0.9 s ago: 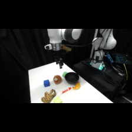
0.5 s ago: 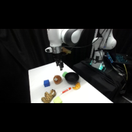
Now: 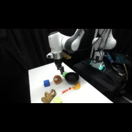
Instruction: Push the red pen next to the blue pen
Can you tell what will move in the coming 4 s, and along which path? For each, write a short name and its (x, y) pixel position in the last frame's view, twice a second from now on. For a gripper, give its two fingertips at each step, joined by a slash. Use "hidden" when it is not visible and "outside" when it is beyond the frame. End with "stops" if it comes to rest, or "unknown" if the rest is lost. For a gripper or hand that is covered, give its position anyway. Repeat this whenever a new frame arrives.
red and white marker pen: (66, 91) (66, 91) (66, 91) (66, 91) (67, 93) (69, 96) (72, 100) hidden (72, 101)
robot gripper: (58, 70)/(62, 74) (61, 77)/(65, 82) (63, 81)/(67, 85) (64, 83)/(68, 87) (68, 87)/(71, 91) (71, 92)/(75, 96) (75, 97)/(80, 101) (78, 100)/(83, 104) (74, 97)/(78, 101)

